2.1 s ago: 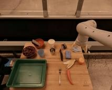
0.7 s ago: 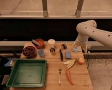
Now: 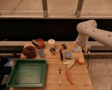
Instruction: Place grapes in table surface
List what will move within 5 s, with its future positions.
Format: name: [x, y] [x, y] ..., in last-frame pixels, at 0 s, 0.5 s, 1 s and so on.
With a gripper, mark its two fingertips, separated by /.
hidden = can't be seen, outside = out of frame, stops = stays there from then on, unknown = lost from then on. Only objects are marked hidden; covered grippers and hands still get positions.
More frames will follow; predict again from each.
robot's right gripper: [74, 48]/[87, 52] [67, 45]/[80, 47] [54, 43]/[67, 43] [47, 42]/[59, 41] [46, 42]/[59, 41] [41, 41]/[53, 41] [31, 42]/[42, 40] [29, 42]/[40, 40] [29, 44]/[40, 41] [24, 46]/[35, 43] [22, 50]/[33, 46]

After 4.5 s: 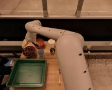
bunch of dark red grapes: [29, 51] [29, 51] [29, 51] [29, 51] [29, 52] [27, 52] [23, 53] [24, 53] [28, 51] [32, 47] [37, 44]
purple bowl: [29, 52] [29, 52] [29, 52] [29, 52] [29, 52] [27, 52] [24, 53] [24, 53] [27, 53] stops
robot's right gripper: [24, 46]/[35, 43] [22, 50]/[33, 46] [21, 53]/[31, 49] [23, 53]/[33, 51] [25, 52]/[35, 51] [24, 53]/[32, 52] [26, 53]/[28, 53] [28, 52]/[29, 52] [30, 48]/[30, 48] [29, 44]/[30, 44] [35, 39]/[36, 38]

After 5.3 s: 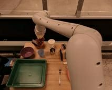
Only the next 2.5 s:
bunch of dark red grapes: [40, 41] [46, 47] [52, 52] [54, 58] [53, 62] [52, 63]
robot's right gripper: [40, 37]/[41, 37] [51, 41]/[51, 41] [54, 46]/[55, 46] [54, 55]/[55, 55] [52, 59]/[55, 59] [49, 59]/[58, 59]

